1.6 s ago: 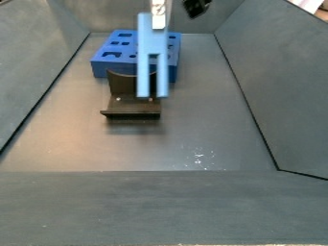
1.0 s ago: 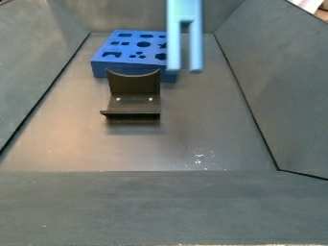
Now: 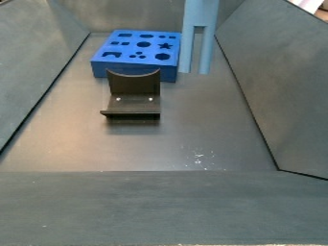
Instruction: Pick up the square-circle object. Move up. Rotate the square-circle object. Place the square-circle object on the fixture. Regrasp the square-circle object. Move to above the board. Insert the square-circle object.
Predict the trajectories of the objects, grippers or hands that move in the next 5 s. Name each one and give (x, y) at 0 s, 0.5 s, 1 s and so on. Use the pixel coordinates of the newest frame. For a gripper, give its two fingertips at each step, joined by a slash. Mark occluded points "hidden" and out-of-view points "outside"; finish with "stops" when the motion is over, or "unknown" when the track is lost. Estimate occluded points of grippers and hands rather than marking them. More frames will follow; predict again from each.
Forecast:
light blue two-pronged square-circle peg: (199, 27) (201, 27) (203, 27) (205, 28) (207, 28) (208, 29) (208, 35) (206, 49) (204, 63) (203, 69) (203, 70)
gripper: (209, 1)/outside outside outside outside outside outside (224, 0)/outside (218, 34)/(199, 34) (214, 54)/(196, 54) (214, 54)/(196, 54) (221, 54)/(188, 54)

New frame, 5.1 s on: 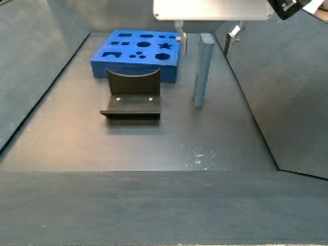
gripper: (224, 54)/(185, 54) (230, 29)/(187, 27) (230, 22)/(190, 25) (226, 21)/(195, 28) (219, 19)/(201, 31) (212, 18)/(209, 32) (205, 18)/(217, 32) (199, 18)/(225, 32) (194, 20)/(230, 30) (190, 21)/(233, 28) (189, 24)/(233, 26)

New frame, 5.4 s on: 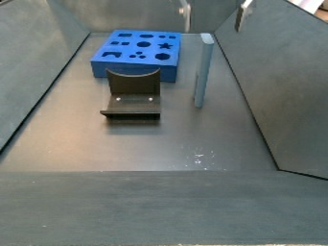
light blue two-pronged square-circle peg: (203, 70) (205, 70) (204, 59) (205, 36) (207, 12) (207, 3) hidden hidden hidden hidden hidden
gripper: (190, 30)/(233, 30) (188, 56)/(228, 56) (196, 53)/(214, 54) (198, 23)/(218, 24) outside outside outside outside outside outside outside

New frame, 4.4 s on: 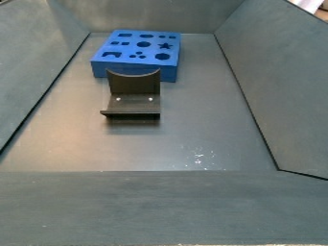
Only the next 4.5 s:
light blue two-pronged square-circle peg: hidden hidden (172, 0) (169, 0) (168, 2) (168, 5) (166, 7) (169, 11) (169, 12) (168, 20)
gripper: outside outside outside outside outside outside outside outside outside (164, 4)/(163, 7)

